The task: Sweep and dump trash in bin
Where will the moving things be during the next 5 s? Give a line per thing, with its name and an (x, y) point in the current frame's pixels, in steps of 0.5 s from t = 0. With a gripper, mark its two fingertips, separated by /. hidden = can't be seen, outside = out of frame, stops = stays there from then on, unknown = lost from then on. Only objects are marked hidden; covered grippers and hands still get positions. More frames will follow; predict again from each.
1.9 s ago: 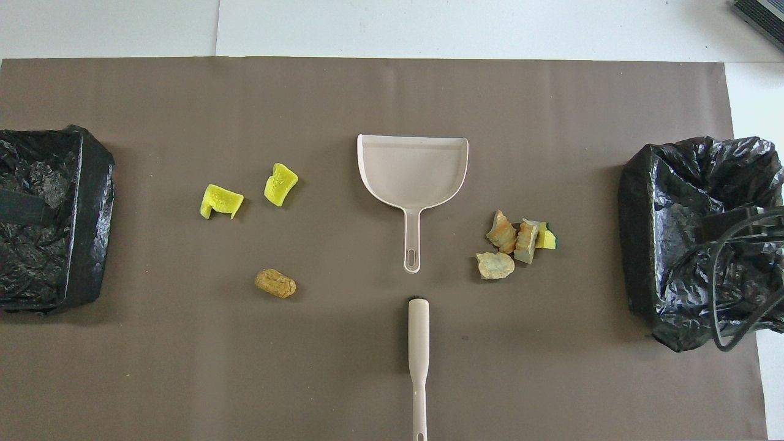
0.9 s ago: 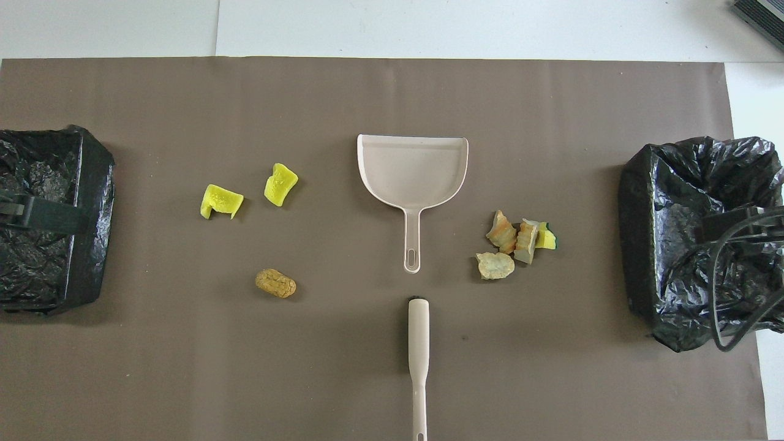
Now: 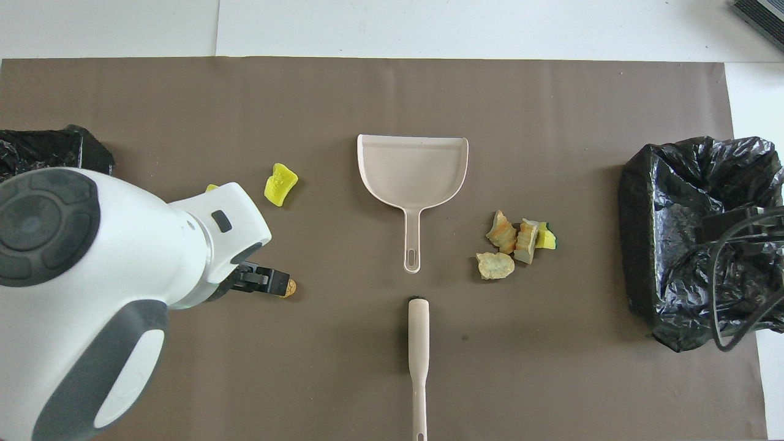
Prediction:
beige dustpan: (413, 184) (413, 184) (413, 184) (413, 184) (413, 184) (413, 184) (413, 184) (413, 184) (410, 183) (402, 182) (392, 203)
beige hand brush: (419, 370) (419, 370) (419, 370) (419, 370) (419, 370) (419, 370) (411, 372) (375, 366) (305, 334) (227, 288) (182, 255)
robot's left gripper: (272, 282)/(211, 270) (332, 319)/(275, 309) (398, 359)/(346, 351) (435, 389)/(386, 384) (439, 400)/(391, 396) (439, 398)/(406, 396) (423, 395)/(410, 395) (382, 392)/(369, 393) (314, 351)/(300, 352) (243, 303)/(228, 306) (187, 268)/(173, 272)
robot's right gripper: (772, 233)/(701, 235) (773, 233)/(702, 235) (777, 248)/(705, 250) (680, 221)/(617, 224) (564, 205)/(510, 202) (479, 210)/(429, 205) (432, 229)/(385, 229) (441, 233)/(396, 234) (434, 237)/(403, 239) (431, 232)/(417, 238) (468, 232)/(459, 246)

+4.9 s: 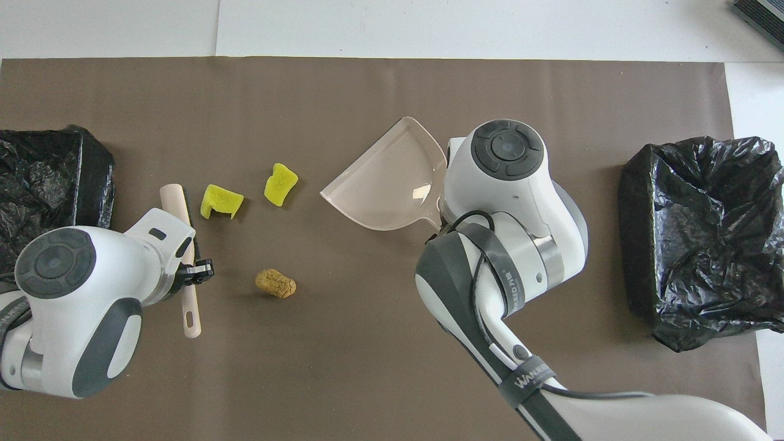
beige dustpan: (396, 185) (381, 249) (367, 272) stops
beige hand brush: (181, 261) (184, 240) (207, 240) (238, 251) (289, 286) (298, 305) (223, 307) (215, 330) (258, 334) (305, 326) (315, 296)
notched yellow sponge piece: (222, 201) (222, 201) (250, 208) (287, 226) (341, 264) (361, 282) (360, 279) (360, 278) (360, 278) (366, 280) (371, 281)
yellow sponge piece: (281, 184) (281, 184) (284, 185) (293, 187) (326, 195) stops
brown oval nugget: (276, 283) (276, 283) (276, 283) (276, 283) hidden hidden (276, 288) (276, 288) (294, 288) (327, 284) (337, 279)
robot's left gripper: (196, 277)/(183, 281) (190, 256)/(176, 257) (208, 257)/(196, 255) (236, 269)/(225, 263) (284, 309)/(274, 301) (292, 324)/(282, 317) (220, 326)/(208, 322) (210, 353)/(197, 352) (266, 352)/(252, 352) (315, 348)/(302, 347) (329, 319)/(315, 319)
robot's right gripper: (457, 227)/(446, 238) (461, 263)/(456, 279) (438, 289)/(433, 304) (435, 291)/(430, 306) stops

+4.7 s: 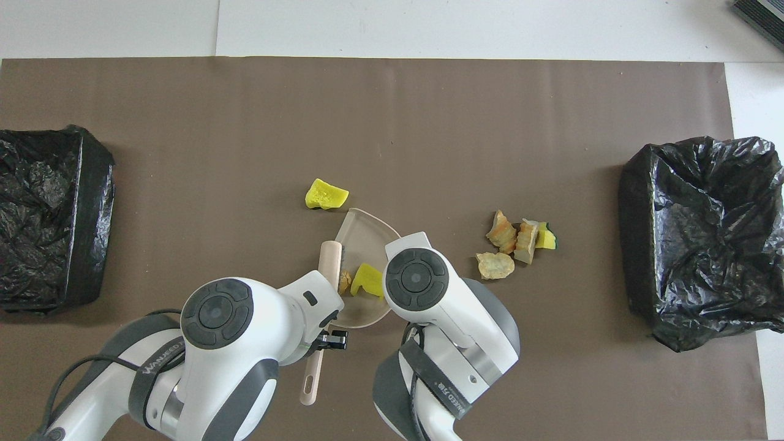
beige dustpan: (364, 273) (364, 274) (367, 277) (369, 278) (369, 278) (369, 278) (369, 278) (371, 276) (384, 258) (429, 206) (545, 160)
beige hand brush: (321, 322) (307, 276) (271, 225) (259, 204) (272, 229) (296, 271) (300, 272) (287, 256) (272, 241) (273, 253) (337, 329)
notched yellow sponge piece: (370, 281) (371, 282) (371, 284) (371, 285) (371, 285) (374, 289) (376, 289) (379, 285) (395, 271) (441, 220) (551, 173)
yellow sponge piece: (326, 195) (326, 195) (326, 195) (326, 195) (332, 215) (355, 258) (353, 249) (349, 238) (357, 220) (397, 164) (523, 116)
brown oval nugget: (342, 282) (335, 278) (335, 277) (336, 277) (336, 276) (337, 294) (339, 304) (343, 302) (355, 287) (393, 237) (507, 194)
robot's left gripper: (328, 340)/(315, 339) (314, 289)/(301, 289) (266, 232)/(253, 229) (255, 221)/(245, 214) (258, 242)/(251, 232) (280, 294)/(273, 284) (302, 297)/(291, 290) (283, 273)/(270, 270) (275, 259)/(262, 257) (280, 270)/(267, 270) (346, 343)/(333, 344)
robot's right gripper: (432, 296)/(426, 310) (433, 296)/(426, 310) (435, 307)/(427, 320) (434, 310)/(425, 323) (434, 310)/(425, 323) (434, 310)/(425, 323) (434, 309)/(425, 323) (435, 307)/(427, 321) (453, 290)/(445, 304) (503, 242)/(494, 257) (615, 203)/(607, 218)

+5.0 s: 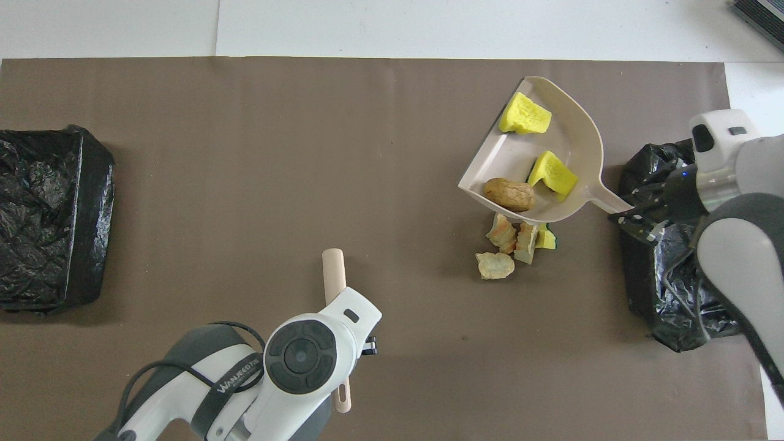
beige dustpan: (546, 159) (687, 187) (721, 222) (745, 249) (750, 247) (754, 243) (753, 239) (749, 240) (714, 249) (630, 240) (510, 206)
beige hand brush: (338, 330) (369, 384) (371, 387) stops
notched yellow sponge piece: (552, 173) (694, 197) (733, 220) (756, 238) (756, 237) (751, 239) (724, 252) (696, 254) hidden hidden hidden
yellow sponge piece: (524, 115) (682, 157) (707, 187) (720, 211) (721, 210) (721, 209) (700, 215) (679, 222) hidden hidden hidden
brown oval nugget: (508, 194) (668, 229) (709, 260) (735, 283) (699, 293) (683, 294) (682, 292) (682, 292) hidden hidden hidden
robot's left gripper: (346, 343)/(333, 345) (379, 409)/(366, 410) (380, 416)/(367, 417) (391, 396)/(350, 400) (353, 308)/(300, 301) (231, 229)/(169, 216) (108, 212)/(35, 198) (100, 200)/(27, 187) (91, 200)/(17, 187) (62, 195)/outside (61, 192)/outside
robot's right gripper: (617, 203)/(609, 218) outside outside outside outside outside outside outside outside (740, 261)/(734, 283) (585, 258)/(571, 272)

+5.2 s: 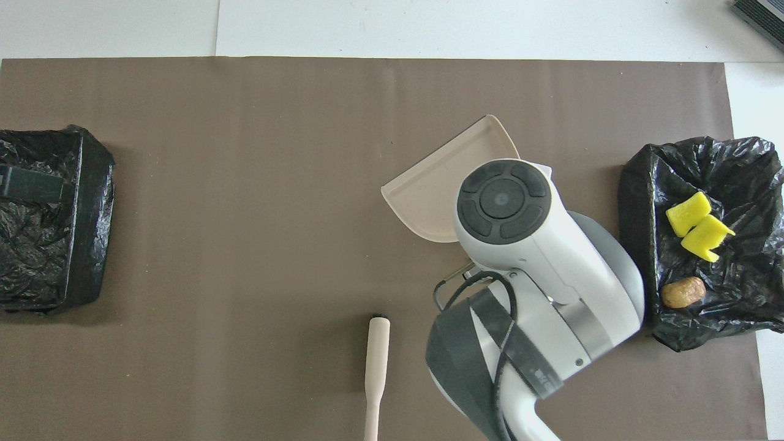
beige dustpan: (458, 189) (409, 153) (392, 150) (390, 153) (390, 153) (390, 153) (390, 153) (390, 153) (390, 153) (391, 153) (395, 148)
beige hand brush: (375, 387) (375, 387) (375, 387) (375, 387) (375, 387) (375, 387) (375, 387) (375, 387) (380, 384) (413, 364) (488, 318)
robot's left gripper: (63, 192)/outside (64, 193)/outside (66, 194)/outside (73, 197)/outside (107, 185)/(34, 170) (249, 172)/(192, 149) (355, 183)/(305, 168) (381, 183)/(334, 170) (406, 198)/(362, 188) (406, 202)/(365, 193) (389, 197)/(374, 193)
robot's right gripper: (521, 253)/(504, 264) (422, 220)/(406, 222) (393, 208)/(377, 207) (414, 214)/(368, 211) (421, 279)/(368, 278) (394, 389)/(344, 384) (396, 423)/(349, 417) (394, 433)/(352, 428) (382, 427)/(369, 427) (418, 404)/(405, 405) (499, 349)/(485, 350)

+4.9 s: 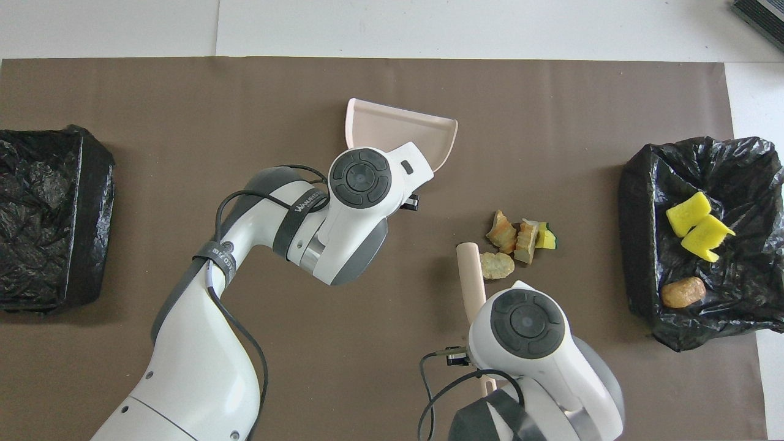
beige dustpan: (397, 151) (382, 145) (364, 178) (374, 218) (381, 241) (380, 245) (380, 246) (379, 246) (378, 246) (369, 242) (324, 224)
beige hand brush: (479, 323) (542, 289) (587, 276) (582, 280) (520, 294) (455, 297) (469, 276) (480, 258) (438, 275) (459, 302) (466, 327)
orange-crusted bread chunk: (501, 232) (501, 232) (501, 232) (497, 231) (472, 229) (432, 222) (418, 221) (419, 222) (392, 229) (375, 228) (334, 209)
long bread chunk: (527, 240) (527, 240) (527, 240) (521, 242) (486, 245) (415, 228) (383, 219) (381, 218) (369, 215) (358, 209) (316, 188)
pale round bread chunk: (495, 265) (495, 265) (495, 265) (491, 267) (466, 277) (429, 284) (408, 289) (406, 290) (403, 289) (392, 285) (347, 269)
small yellow-green sponge piece: (544, 238) (544, 238) (544, 238) (537, 240) (496, 248) (422, 248) (372, 245) (365, 244) (367, 248) (358, 246) (312, 230)
robot's left gripper: (392, 199)/(376, 196) (368, 190)/(354, 183) (306, 209)/(298, 195) (321, 246)/(317, 231) (320, 261)/(318, 246) (319, 264)/(317, 248) (319, 264)/(316, 248) (318, 264)/(316, 249) (317, 264)/(315, 249) (310, 261)/(308, 245) (269, 240)/(266, 224)
robot's right gripper: (488, 357)/(475, 358) (560, 316)/(546, 319) (624, 304)/(609, 307) (594, 308)/(580, 310) (533, 325)/(520, 326) (453, 343)/(440, 343) (479, 315)/(466, 317) (506, 275)/(494, 279) (442, 309)/(430, 314) (486, 338)/(471, 340) (480, 365)/(465, 365)

